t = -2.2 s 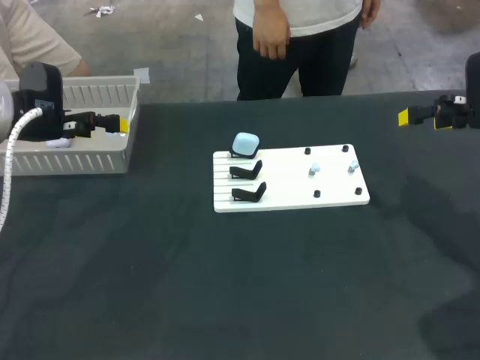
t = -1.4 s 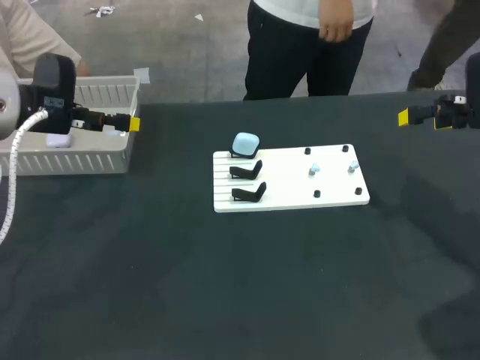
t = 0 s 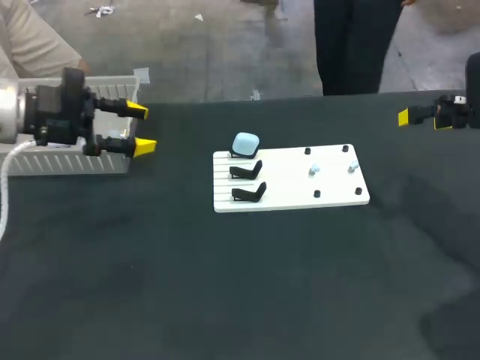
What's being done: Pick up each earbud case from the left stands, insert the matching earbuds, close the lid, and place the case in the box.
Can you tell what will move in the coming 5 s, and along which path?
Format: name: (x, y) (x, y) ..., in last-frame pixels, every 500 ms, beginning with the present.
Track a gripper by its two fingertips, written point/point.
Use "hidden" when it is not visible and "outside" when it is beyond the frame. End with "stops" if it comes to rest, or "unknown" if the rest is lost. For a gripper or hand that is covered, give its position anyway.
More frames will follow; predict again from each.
robot's left gripper: (144, 114)/(152, 144) (186, 115)/(190, 145) (205, 118)/(207, 146) (206, 118)/(209, 147) (219, 124)/(222, 151) (226, 128)/(230, 154) (234, 134)/(238, 157) (239, 137)/(242, 156) (242, 137)/(244, 155) (244, 140)/(247, 155) (247, 143)/(248, 155)

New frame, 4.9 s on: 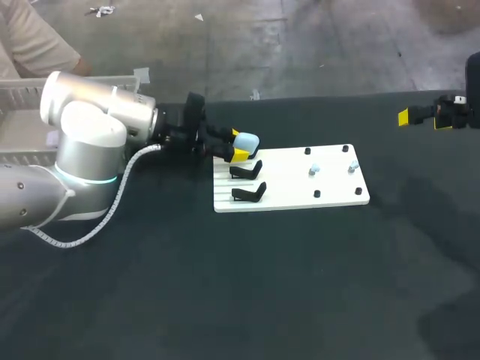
light blue earbud case: (245, 144) (245, 144) (245, 144) (245, 144) (245, 131) (246, 114) (263, 115) (281, 115) (287, 112) (287, 111) (274, 107)
robot's left gripper: (246, 142)/(248, 155) (248, 144)/(249, 155) (249, 146)/(249, 153) (248, 147)/(249, 153) (244, 134)/(245, 141) (250, 117)/(250, 124) (263, 118)/(264, 126) (284, 116)/(285, 124) (290, 114)/(290, 122) (291, 117)/(291, 125) (278, 110)/(279, 118)
robot's right gripper: (402, 122)/(436, 124) (402, 122)/(436, 124) (402, 122)/(436, 124) (402, 122)/(436, 124) (402, 122)/(436, 124) (385, 122)/(419, 122) (341, 123)/(374, 119) (308, 124)/(340, 119) (299, 124)/(329, 119) (299, 117)/(328, 112) (309, 113)/(339, 106)

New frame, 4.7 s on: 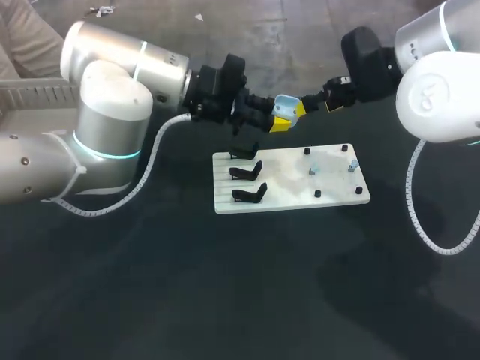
light blue earbud case: (287, 110) (266, 105) (261, 107) stops
robot's left gripper: (289, 116)/(289, 124) (272, 108)/(272, 116) (267, 111)/(268, 119) stops
robot's right gripper: (299, 112)/(328, 107) (320, 119)/(351, 111) (338, 139)/(373, 128) (345, 150)/(383, 137) (353, 165)/(390, 147) (351, 174)/(384, 152) (345, 180)/(377, 158) (343, 179)/(368, 162) (349, 175)/(366, 165) (351, 172)/(367, 163) (351, 171)/(365, 164)

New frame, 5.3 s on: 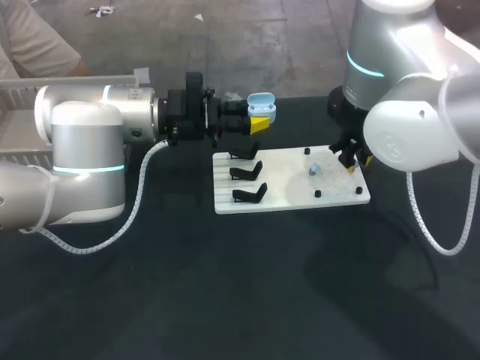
light blue earbud: (354, 165) (355, 164) (356, 161) (357, 158) (356, 152) (345, 137) (336, 130) (324, 122) (319, 120) (300, 111) (280, 100)
robot's right gripper: (351, 170)/(363, 163) (352, 169)/(362, 163) (352, 171)/(362, 165) (354, 169)/(360, 166) (355, 157)/(361, 154) (342, 142)/(350, 138) (333, 135)/(341, 132) (319, 125)/(328, 126) (320, 126)/(328, 129) (296, 114)/(305, 117) (276, 101)/(285, 102)

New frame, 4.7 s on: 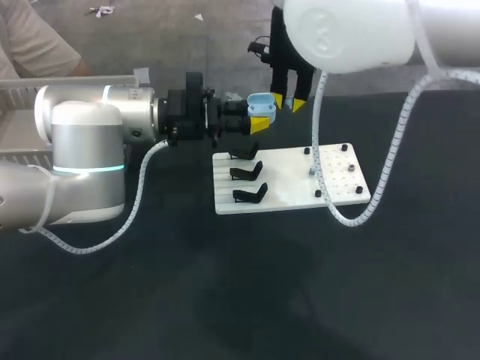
light blue earbud: (289, 103) (274, 98) (271, 100) (268, 101) (268, 101) (268, 101) (268, 102) (268, 103) (269, 104) stops
robot's right gripper: (286, 106)/(295, 109) (272, 100)/(280, 102) (266, 102)/(275, 103) (265, 105)/(274, 106) (265, 105)/(274, 106) (265, 105)/(274, 106) (265, 106)/(273, 106) (267, 108)/(275, 108) (266, 109)/(275, 110) (266, 109)/(276, 109) (261, 104)/(277, 105)

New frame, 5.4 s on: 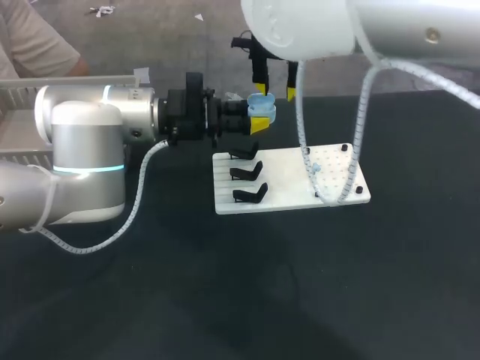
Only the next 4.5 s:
robot's right gripper: (270, 95)/(290, 98) (288, 113)/(333, 121) (294, 116)/(346, 128) (299, 136)/(349, 147) (301, 155)/(346, 166) (301, 162)/(338, 177) (305, 166)/(328, 177) (308, 168)/(325, 176) (309, 169)/(323, 176) (311, 170)/(320, 175)

